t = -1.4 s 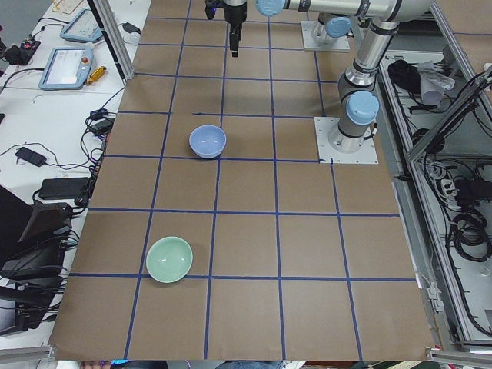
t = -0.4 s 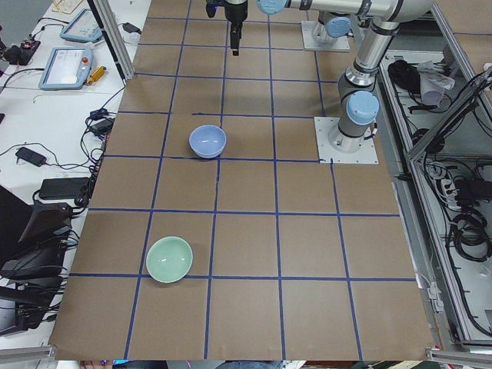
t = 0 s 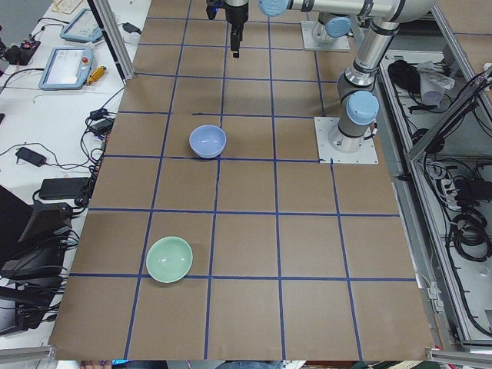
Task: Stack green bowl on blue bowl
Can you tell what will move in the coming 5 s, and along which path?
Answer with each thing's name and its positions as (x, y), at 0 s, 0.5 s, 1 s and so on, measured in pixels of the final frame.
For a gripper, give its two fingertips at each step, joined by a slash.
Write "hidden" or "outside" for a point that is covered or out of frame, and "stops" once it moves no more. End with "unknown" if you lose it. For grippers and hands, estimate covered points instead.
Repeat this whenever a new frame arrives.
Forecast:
robot's left gripper: (236, 58)/(239, 43) (229, 82)/(234, 65) (223, 127)/(233, 108) (212, 176)/(228, 158) (199, 212)/(219, 195) (185, 237)/(209, 225) (184, 252)/(209, 245) (183, 257)/(208, 254) (186, 261)/(212, 259) stops

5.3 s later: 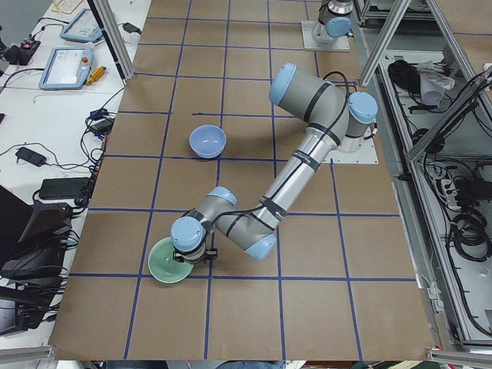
green bowl: (171, 260) (172, 260) (174, 261) (176, 254) (180, 221) (184, 188) (188, 159) (197, 148) (205, 136) (208, 135) (208, 139)
robot's left gripper: (190, 261)/(208, 260) (194, 261)/(203, 260) (198, 261)/(200, 260) (197, 260)/(199, 260) (195, 254)/(196, 254) (197, 213)/(198, 213) (211, 159)/(212, 159) (221, 133)/(222, 133) (226, 135)/(227, 135) (226, 136)/(227, 136) (215, 131)/(234, 132)

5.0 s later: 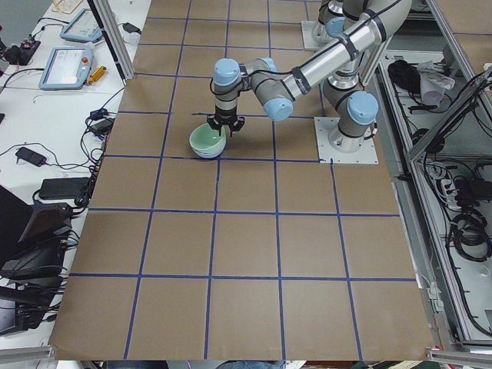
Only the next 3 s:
robot's left gripper: (215, 131)/(234, 132) (211, 106)/(233, 103) (217, 78)/(237, 70) (226, 69)/(238, 56) (236, 60)/(241, 45) (238, 54)/(240, 39) (236, 55)/(237, 41)

